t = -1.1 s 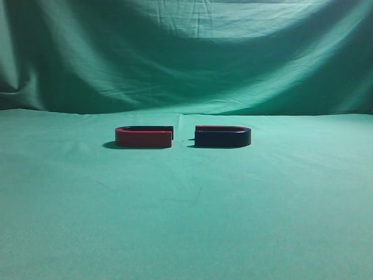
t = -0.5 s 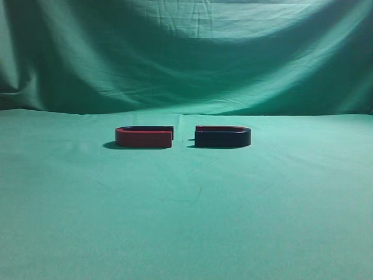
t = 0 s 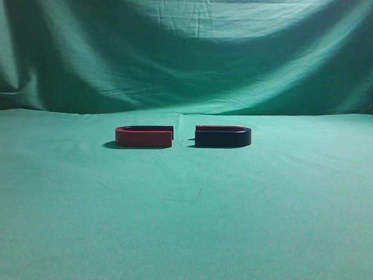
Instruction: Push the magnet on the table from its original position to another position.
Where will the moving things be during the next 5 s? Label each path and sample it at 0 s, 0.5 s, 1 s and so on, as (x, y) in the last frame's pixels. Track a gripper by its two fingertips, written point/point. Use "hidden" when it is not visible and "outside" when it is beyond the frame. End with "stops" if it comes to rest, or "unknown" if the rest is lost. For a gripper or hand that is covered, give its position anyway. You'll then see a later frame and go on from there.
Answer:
red and dark blue horseshoe magnet: (223, 136) (223, 136) (223, 136) (223, 136) (223, 136) (220, 136) (206, 136) (199, 136) stops
robot's right gripper: outside outside outside outside (294, 112)/(294, 112) (258, 134)/(258, 134) (236, 137)/(236, 137) (225, 90)/(225, 90) outside outside outside

